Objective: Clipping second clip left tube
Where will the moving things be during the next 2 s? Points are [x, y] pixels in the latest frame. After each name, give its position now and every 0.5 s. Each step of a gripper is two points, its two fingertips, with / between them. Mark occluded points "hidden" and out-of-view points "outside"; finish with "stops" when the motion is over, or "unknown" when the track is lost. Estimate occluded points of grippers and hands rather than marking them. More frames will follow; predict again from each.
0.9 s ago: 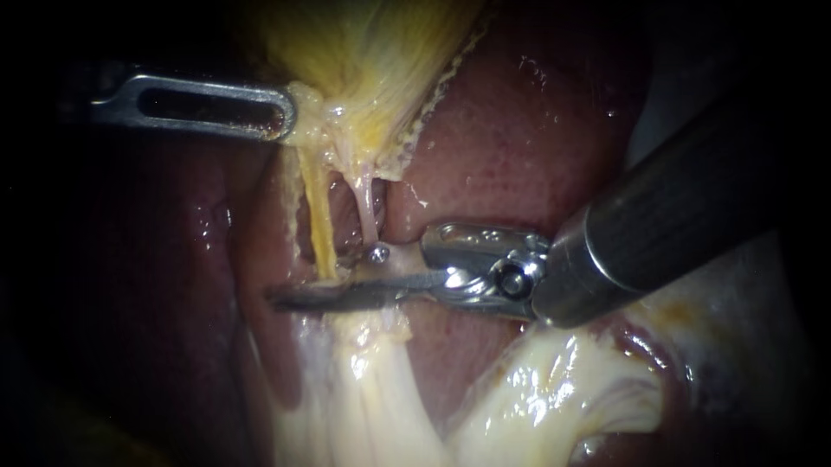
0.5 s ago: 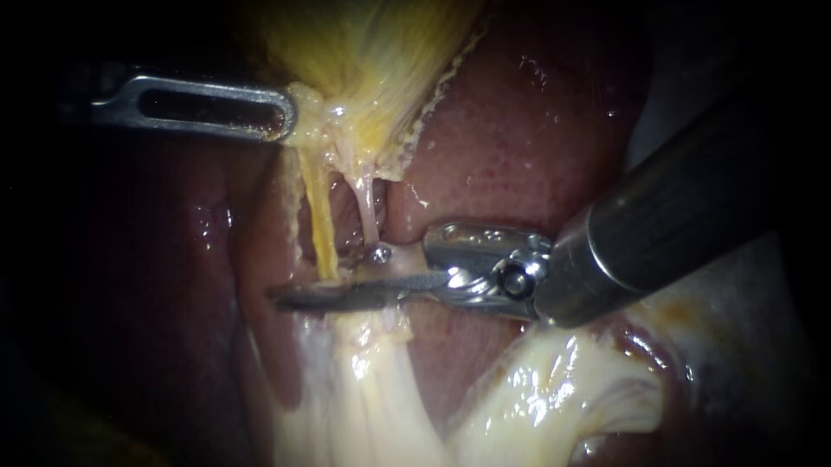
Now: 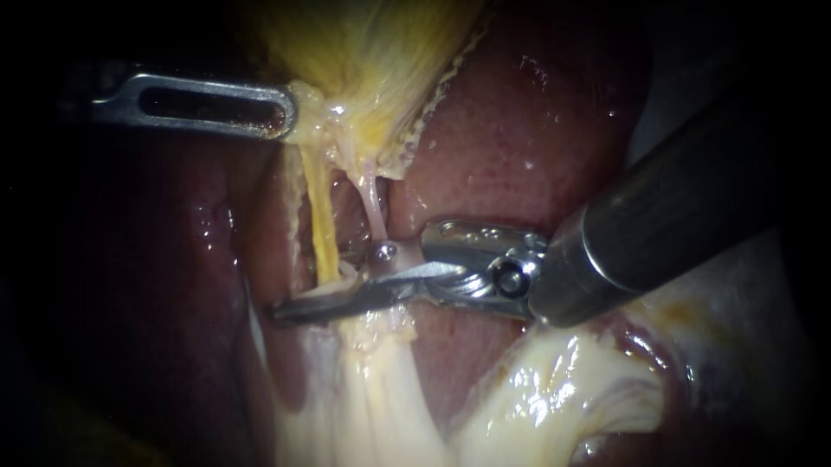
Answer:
white surgical clip: [321, 289] [346, 288] [351, 295] [337, 308] [332, 311]
right gripper: [270, 313]/[280, 300] [295, 317]/[302, 299] [311, 340]/[311, 286] [298, 349]/[292, 290] [284, 319]/[284, 300]

